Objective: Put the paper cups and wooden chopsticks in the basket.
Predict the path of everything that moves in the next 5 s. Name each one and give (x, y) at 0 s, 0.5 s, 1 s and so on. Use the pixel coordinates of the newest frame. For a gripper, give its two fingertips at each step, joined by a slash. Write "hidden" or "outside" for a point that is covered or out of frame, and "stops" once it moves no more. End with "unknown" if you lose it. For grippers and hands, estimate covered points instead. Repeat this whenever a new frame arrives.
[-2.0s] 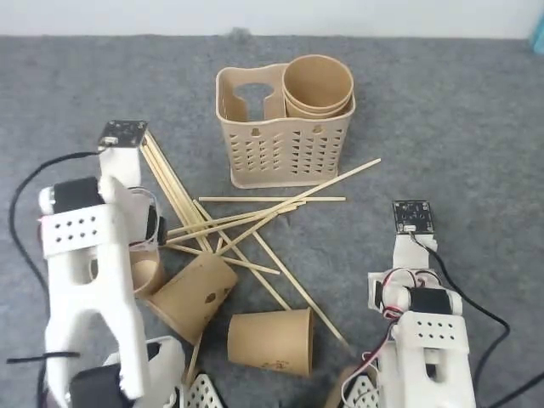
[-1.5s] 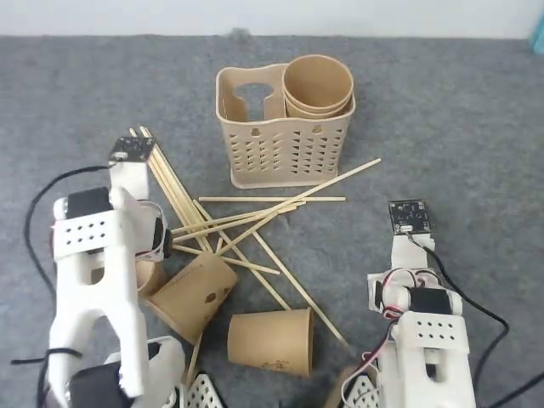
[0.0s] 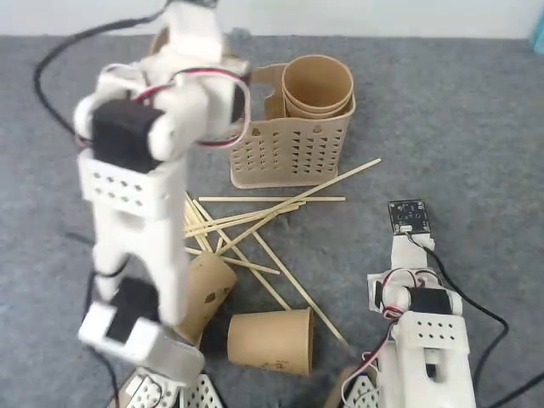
brown paper cup: (192, 61) (301, 44) (303, 66) (310, 77) (317, 88) stops
brown paper cup: (193, 297) (193, 297) (193, 297) (193, 297) (193, 297) (193, 297) (193, 297) (212, 314) stops
brown paper cup: (271, 341) (271, 341) (271, 341) (271, 341) (271, 341) (271, 341) (271, 341) (275, 358) stops
left gripper: (199, 61)/(209, 64) (293, 53)/(327, 56) (292, 68)/(326, 75) (235, 70)/(298, 73) (177, 72)/(269, 71) (136, 208)/(204, 209) (153, 248)/(177, 274) (192, 267)/(209, 284) (177, 223)/(194, 233) (71, 223)/(88, 218) outside
right gripper: (394, 293)/(406, 293) (394, 293)/(406, 293) (394, 293)/(406, 293) (394, 293)/(406, 293) (394, 293)/(406, 293) (394, 293)/(406, 293) (394, 293)/(406, 293) (394, 293)/(406, 293) (394, 293)/(406, 293) (375, 285)/(388, 283) (328, 265)/(342, 257)

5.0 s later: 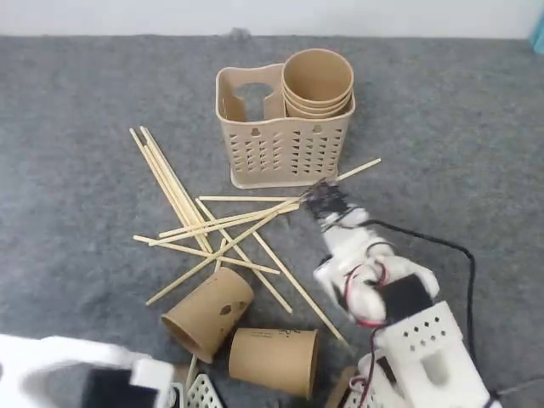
brown paper cup: (209, 313) (209, 313) (209, 313) (208, 313) (217, 301) (224, 292) (224, 289) (216, 298) (206, 309) (204, 311) (206, 304)
right gripper: (328, 265)/(342, 257) (246, 329)/(264, 303) (202, 357)/(226, 313) (183, 350)/(211, 298) (207, 305)/(228, 275) (235, 270)/(247, 255) (252, 260)/(262, 241) (231, 301)/(248, 265) (200, 355)/(227, 299) (191, 357)/(225, 307) (189, 336)/(213, 283)

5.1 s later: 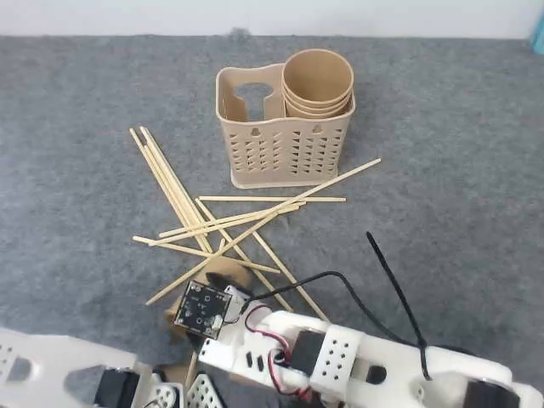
brown paper cup: (207, 302) (218, 280) (239, 236) (283, 140) (326, 49) (325, 51) (321, 71) (317, 82) stops
left gripper: outside outside outside (61, 277)/(76, 267) (95, 272)/(110, 264) (109, 270)/(124, 264) stops
right gripper: (189, 331)/(209, 277) (224, 258)/(231, 250) (255, 216)/(264, 208) (304, 130)/(318, 122) (347, 51)/(360, 45) (346, 53)/(359, 48) (350, 62)/(366, 58) (367, 47)/(388, 42) (347, 169)/(366, 160) (355, 304)/(362, 284) (335, 343)/(337, 318)

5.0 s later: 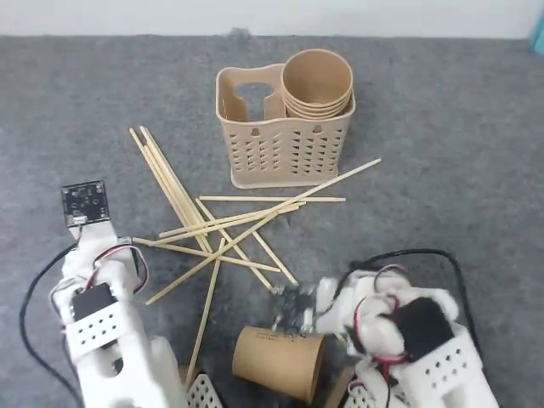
brown paper cup: (280, 361) (280, 361) (266, 352) (266, 321) (282, 290) (307, 220) (320, 113) (326, 55) (326, 54) (321, 68) (317, 79)
right gripper: (335, 343)/(337, 318) (301, 369)/(292, 338) (290, 348)/(287, 333) (288, 314)/(291, 303) (306, 282)/(314, 274) (334, 210)/(345, 208) (347, 120)/(359, 121) (353, 71)/(364, 72) (362, 63)/(376, 65) (373, 66)/(392, 69) (381, 97)/(402, 101)

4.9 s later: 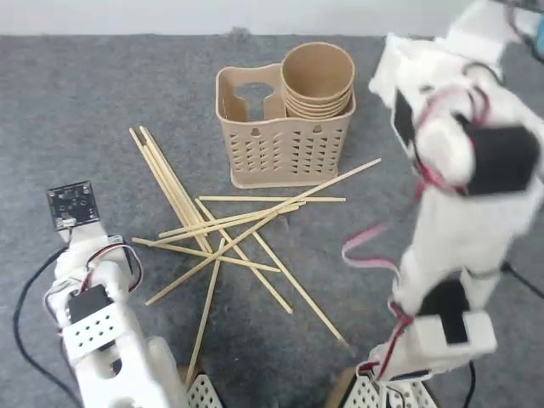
wooden chopstick: (207, 255) (207, 255) (207, 255) (207, 255) (206, 255) (206, 255) (218, 253) (282, 268) (292, 275) stops
wooden chopstick: (243, 255) (243, 255) (243, 255) (243, 255) (243, 255) (243, 255) (245, 263) (299, 280) (323, 283) stops
wooden chopstick: (212, 258) (212, 258) (212, 258) (212, 258) (212, 258) (211, 252) (211, 243) (215, 214) stops
wooden chopstick: (224, 226) (224, 226) (224, 226) (224, 226) (224, 226) (224, 226) (224, 227) (225, 209) stops
wooden chopstick: (233, 218) (233, 218) (233, 218) (233, 218) (233, 218) (233, 218) (233, 221) (233, 204) stops
left gripper: (102, 268)/(117, 262) (98, 266)/(113, 260) (85, 261)/(100, 253) (73, 256)/(87, 247) (65, 253)/(78, 243) stops
right gripper: (381, 68)/(403, 71) (365, 157)/(385, 157) (317, 203)/(337, 193) (268, 250)/(289, 229) (235, 280)/(255, 254) (239, 279)/(255, 257) (246, 269)/(252, 262) (291, 278)/(297, 272) (296, 284)/(310, 267) (259, 261)/(277, 241) (234, 253)/(256, 233)

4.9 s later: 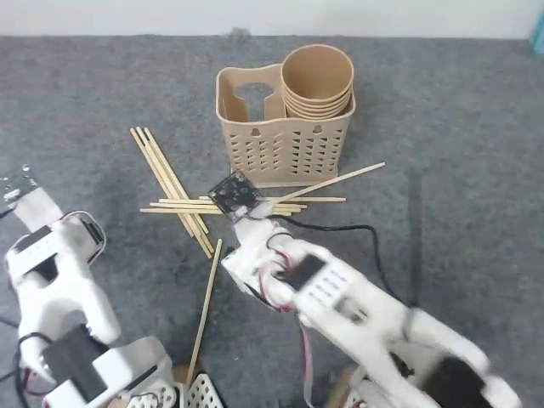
wooden chopstick: (292, 274) (292, 272) (291, 273) (287, 260) (273, 172) (262, 111) (253, 89) (246, 77) (241, 98) stops
wooden chopstick: (304, 291) (304, 290) (299, 286) (291, 282) (301, 278) (304, 283) (294, 300) (286, 313) stops
left gripper: (66, 252)/(80, 241) (69, 251)/(82, 241) (69, 251)/(82, 241) (69, 251)/(82, 241) (69, 251)/(82, 241) (69, 251)/(83, 241) (70, 251)/(84, 241) (71, 251)/(84, 241) (71, 251)/(84, 241) (82, 251)/(96, 243) (94, 252)/(109, 246)
right gripper: (231, 255)/(253, 235) (251, 243)/(266, 228) (252, 236)/(260, 229) (245, 213)/(254, 205) (244, 133)/(256, 127) (241, 70)/(256, 65) (234, 31)/(253, 29) (235, 9)/(258, 8) (262, 53)/(289, 48) (289, 171)/(311, 161) (304, 254)/(323, 241)

